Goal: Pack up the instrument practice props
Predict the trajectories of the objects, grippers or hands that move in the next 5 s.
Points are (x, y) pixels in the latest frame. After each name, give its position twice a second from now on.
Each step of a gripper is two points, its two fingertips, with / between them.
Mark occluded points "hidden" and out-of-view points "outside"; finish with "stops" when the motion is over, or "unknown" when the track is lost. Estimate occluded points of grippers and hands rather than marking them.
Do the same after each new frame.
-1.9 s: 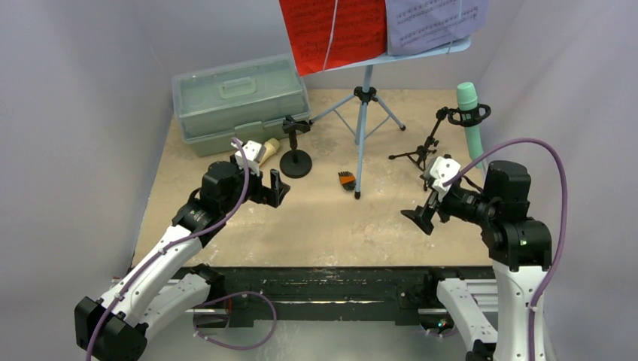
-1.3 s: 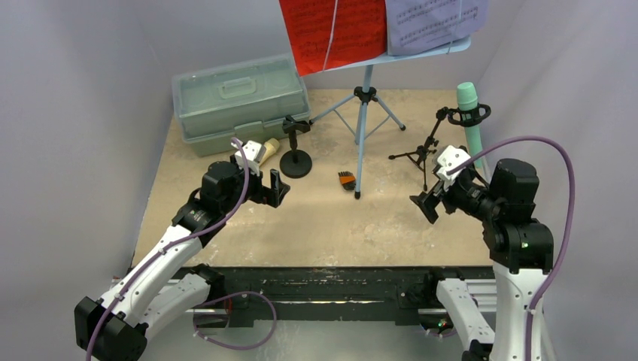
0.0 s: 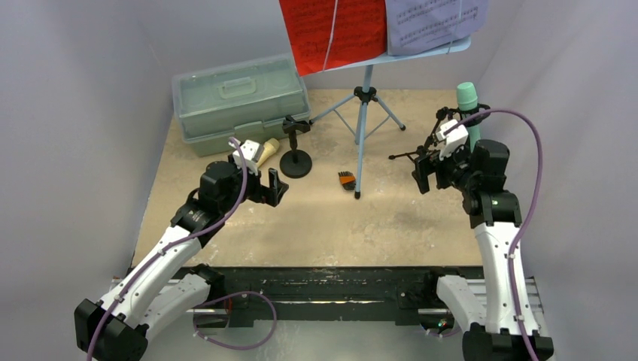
mint green microphone: (472, 125) (472, 125) (472, 125) (474, 123) (478, 123) (480, 125) (479, 121) (476, 106) (469, 111) (439, 118) (409, 139)
black tripod microphone stand with shock mount: (439, 138) (439, 138) (439, 138) (440, 138) (443, 139) (445, 140) (446, 138) (450, 131) (442, 143) (423, 162) (403, 184)
robot's right gripper: (414, 171)/(444, 157) (413, 166)/(443, 155) (422, 154)/(454, 150) (430, 149)/(463, 148) (423, 141)/(454, 138) (418, 141)/(446, 139) (425, 129)/(448, 127) (435, 116)/(437, 116) (422, 126)/(425, 126) (401, 164)/(403, 162) (383, 194)/(384, 191)

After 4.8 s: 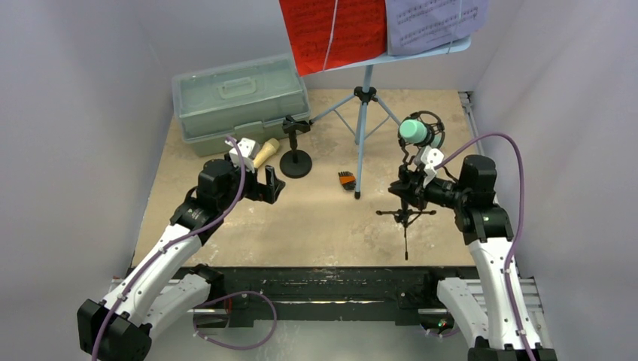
mint green microphone: (419, 134) (387, 150) (357, 167) (325, 178) (316, 164) (332, 155) (347, 150) stops
black tripod microphone stand with shock mount: (411, 179) (386, 195) (363, 203) (340, 203) (329, 192) (335, 189) (342, 187) stops
robot's right gripper: (389, 187)/(391, 184) (369, 210)/(369, 207) (351, 227)/(350, 224) (329, 230)/(328, 227) (312, 214)/(311, 210) (321, 206)/(321, 203) (330, 208)/(328, 197) (340, 216)/(338, 185) (356, 226)/(352, 194) (373, 224)/(373, 191) (378, 230)/(379, 199)

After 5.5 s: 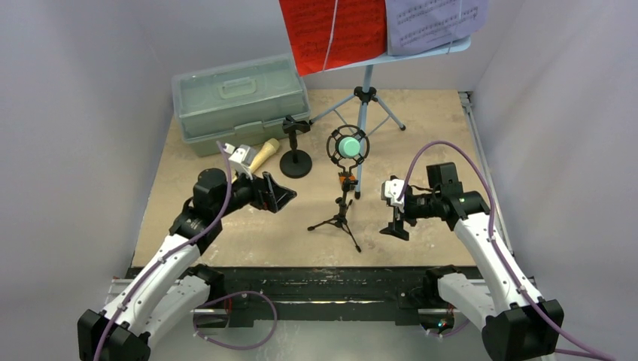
robot's left gripper: (275, 184)/(295, 192) (293, 182)/(311, 195) (306, 180)/(327, 194) (322, 173)/(345, 193) (323, 169)/(348, 189) (328, 167)/(354, 186) (338, 166)/(366, 186) (341, 165)/(371, 187) (347, 162)/(380, 183) (334, 156)/(367, 179) (335, 148)/(356, 186)

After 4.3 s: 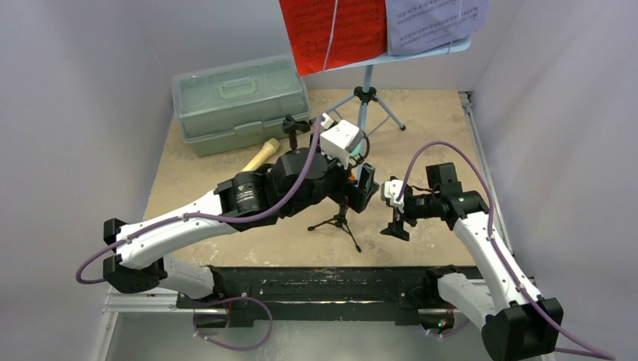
mint green microphone: (349, 148) (349, 148) (349, 148) (349, 146) (349, 146) (350, 146) (348, 146) (345, 145) (337, 140) (307, 133) (277, 128)
robot's left gripper: (346, 163)/(378, 185) (330, 147)/(358, 180) (340, 129)/(360, 163) (349, 131)/(362, 155) (354, 138)/(362, 152) (354, 135)/(362, 151) (350, 134)/(358, 151) (349, 133)/(357, 150) (340, 130)/(350, 147) (301, 116)/(313, 135) (274, 120)/(289, 132)
robot's right gripper: (381, 232)/(382, 200) (381, 232)/(382, 201) (380, 233)/(382, 201) (381, 233)/(382, 202) (381, 233)/(382, 202) (378, 241)/(376, 210) (367, 242)/(361, 211) (356, 231)/(354, 201) (343, 207)/(347, 178) (343, 207)/(346, 177) (350, 206)/(353, 175)

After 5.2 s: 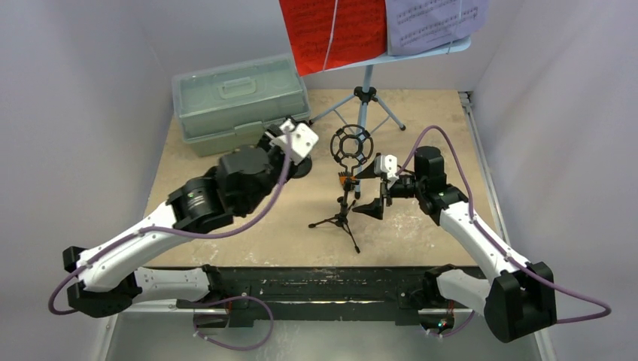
mint green microphone: hidden (245, 179) (244, 187) (242, 192) (250, 196) (258, 196) (260, 197) (265, 198) stops
robot's left gripper: (284, 136)/(297, 147) (250, 154)/(263, 161) (245, 163)/(258, 168) (242, 158)/(254, 161) (255, 163)/(266, 166) (259, 165)/(274, 168) (252, 155)/(277, 159) (257, 165)/(282, 168) (279, 191)/(299, 197) (295, 209)/(312, 221) (313, 215)/(328, 234)
robot's right gripper: (352, 208)/(355, 177) (355, 210)/(358, 179) (355, 210)/(358, 179) (356, 210)/(358, 180) (356, 211)/(358, 180) (356, 211)/(358, 180) (357, 212)/(359, 181) (364, 215)/(364, 184) (369, 221)/(370, 188) (372, 222)/(374, 190) (372, 225)/(374, 193)

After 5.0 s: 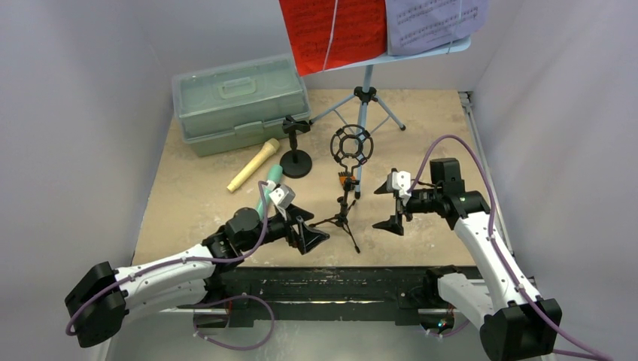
robot's left gripper: (313, 215)/(328, 234) (319, 212)/(335, 235) (320, 210)/(335, 234) (319, 207)/(335, 231) (332, 194)/(347, 219) (345, 186)/(355, 210) (350, 195)/(353, 200) (351, 195)/(355, 199) (349, 188)/(355, 190) (347, 188)/(368, 197) (330, 193)/(352, 215)

